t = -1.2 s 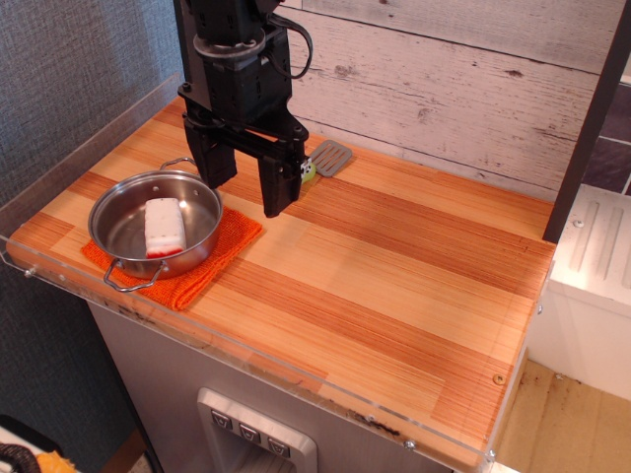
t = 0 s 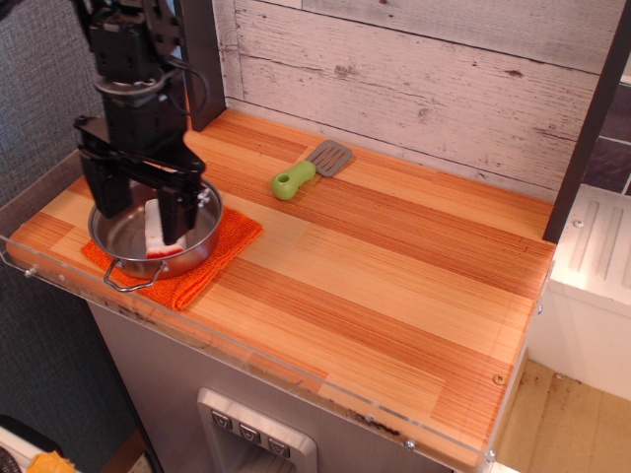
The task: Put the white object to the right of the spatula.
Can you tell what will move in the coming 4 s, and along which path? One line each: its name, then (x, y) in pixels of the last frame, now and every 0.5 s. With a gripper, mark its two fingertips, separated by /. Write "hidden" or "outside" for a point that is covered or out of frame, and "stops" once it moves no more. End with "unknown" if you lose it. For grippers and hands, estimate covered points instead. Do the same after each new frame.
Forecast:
white and red toy sushi: (165, 231) (165, 231) (162, 230) (178, 211) (253, 182) (326, 178) (351, 190) stops
black robot gripper: (115, 211)/(175, 238) (115, 207)/(177, 231) (136, 213)/(190, 236) (163, 198)/(210, 218) (238, 170)/(281, 186) (310, 168)/(350, 185) (335, 181)/(374, 198) (322, 170)/(379, 190) (308, 144)/(368, 168)

